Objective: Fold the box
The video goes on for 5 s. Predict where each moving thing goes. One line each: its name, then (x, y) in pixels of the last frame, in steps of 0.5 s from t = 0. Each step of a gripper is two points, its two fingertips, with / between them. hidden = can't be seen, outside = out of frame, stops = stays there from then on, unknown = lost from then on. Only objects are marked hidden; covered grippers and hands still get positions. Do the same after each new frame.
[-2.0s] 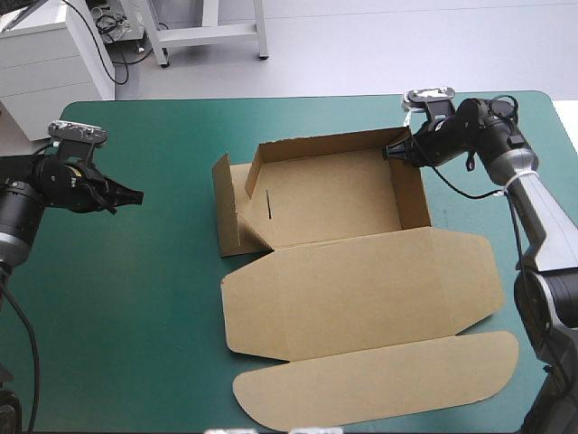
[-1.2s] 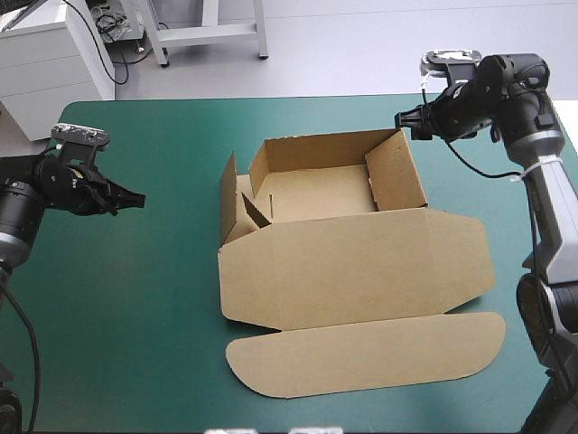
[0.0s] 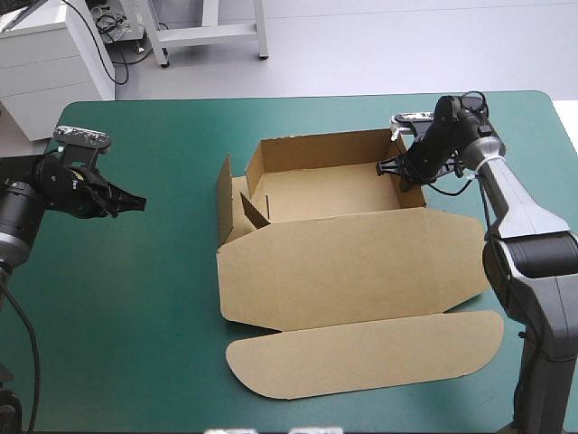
brown cardboard box: (351, 264) (348, 247) (348, 206) (349, 193) (335, 204) (322, 213) (307, 216) (290, 225) (279, 242) (268, 252) (250, 272)
left gripper: (108, 203)/(114, 205) (114, 199)/(119, 202) (127, 186)/(131, 190) (143, 172)/(146, 178) (170, 163)/(172, 168) (187, 156)/(189, 161) (186, 153)/(188, 158) (183, 150)/(185, 156) (186, 153)/(187, 159) (195, 169)/(196, 175) (174, 196)/(175, 203)
right gripper: (403, 190)/(413, 187) (408, 177)/(416, 174) (428, 141)/(435, 139) (439, 126)/(447, 124) (425, 135)/(433, 132) (412, 142)/(420, 140) (392, 146)/(400, 143) (367, 149)/(375, 146) (350, 157)/(358, 154) (335, 164)/(343, 161) (305, 181)/(313, 178)

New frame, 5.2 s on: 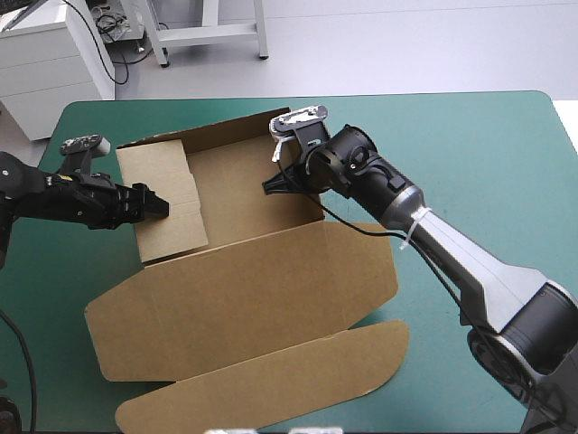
brown cardboard box: (243, 279) (236, 285) (261, 290) (294, 295) (294, 299) (292, 298) (296, 292) (297, 292) (293, 297) (288, 302) (286, 305)
left gripper: (166, 205)/(167, 212) (137, 214)/(142, 218) (155, 209)/(163, 210) (204, 204)/(212, 205) (214, 208)/(221, 209) (222, 210)/(229, 211) (222, 209)/(229, 210) (220, 200)/(230, 202) (215, 183)/(232, 185) (210, 165)/(234, 168) (169, 137)/(204, 147)
right gripper: (294, 187)/(302, 184) (290, 193)/(297, 191) (321, 195)/(329, 193) (360, 200)/(368, 199) (363, 212)/(371, 211) (364, 220)/(372, 219) (364, 215)/(372, 214) (362, 206)/(374, 205) (359, 195)/(378, 194) (355, 184)/(383, 182) (359, 174)/(390, 172)

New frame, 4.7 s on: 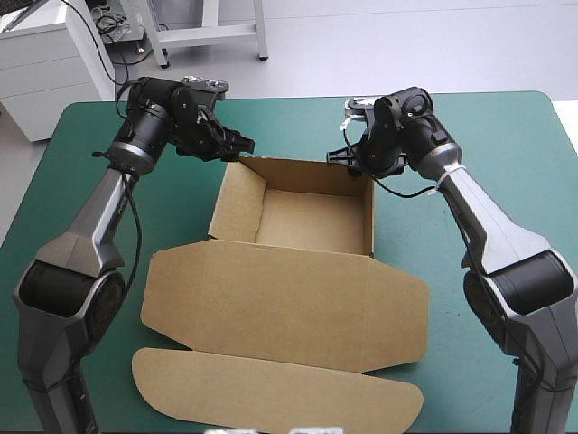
brown cardboard box: (286, 305) (286, 305) (286, 305) (308, 300) (394, 281) (480, 261) (494, 270) (496, 279) stops
left gripper: (208, 156)/(235, 160) (133, 133)/(174, 145) (78, 190)/(122, 198) (66, 294)/(102, 302) (68, 336)/(100, 344) (70, 377)/(99, 385) (71, 384)/(99, 392) stops
right gripper: (353, 178)/(385, 176) (363, 179)/(393, 177) (361, 209)/(389, 206) (359, 219)/(381, 217) outside outside outside outside outside (535, 225)/(571, 230) (514, 343)/(558, 346)

